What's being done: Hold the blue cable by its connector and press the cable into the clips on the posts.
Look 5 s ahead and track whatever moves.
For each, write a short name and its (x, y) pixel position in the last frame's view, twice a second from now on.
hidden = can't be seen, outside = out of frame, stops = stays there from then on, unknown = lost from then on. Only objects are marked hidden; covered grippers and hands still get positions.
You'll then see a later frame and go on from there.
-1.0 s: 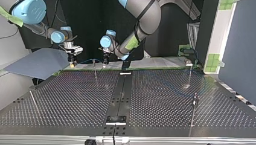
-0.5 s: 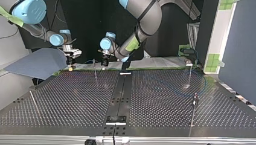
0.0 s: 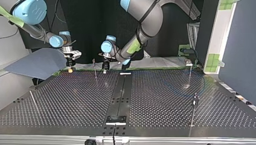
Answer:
blue cable: (152, 75) (152, 75) (154, 69) stops
robot's left gripper: (105, 73) (106, 72) (105, 66) (100, 60) (95, 58) (95, 58) (95, 58) (95, 58) (93, 57) (93, 60) (96, 59)
robot's right gripper: (73, 70) (74, 70) (75, 70) (76, 70) (76, 70) (76, 69) (76, 69) stops

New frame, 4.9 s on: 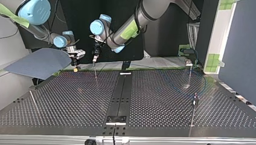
blue cable: (155, 69) (155, 68) (155, 68) (155, 68) (155, 68) (153, 69) (150, 72) stops
robot's left gripper: (96, 59) (97, 57) (98, 57) (100, 55) (103, 55) (110, 52) (116, 49) (120, 42) (128, 35) (129, 33) (129, 33)
robot's right gripper: (78, 69) (78, 69) (79, 69) (79, 69) (79, 70) (75, 72) (69, 73) (64, 78) (67, 78) stops

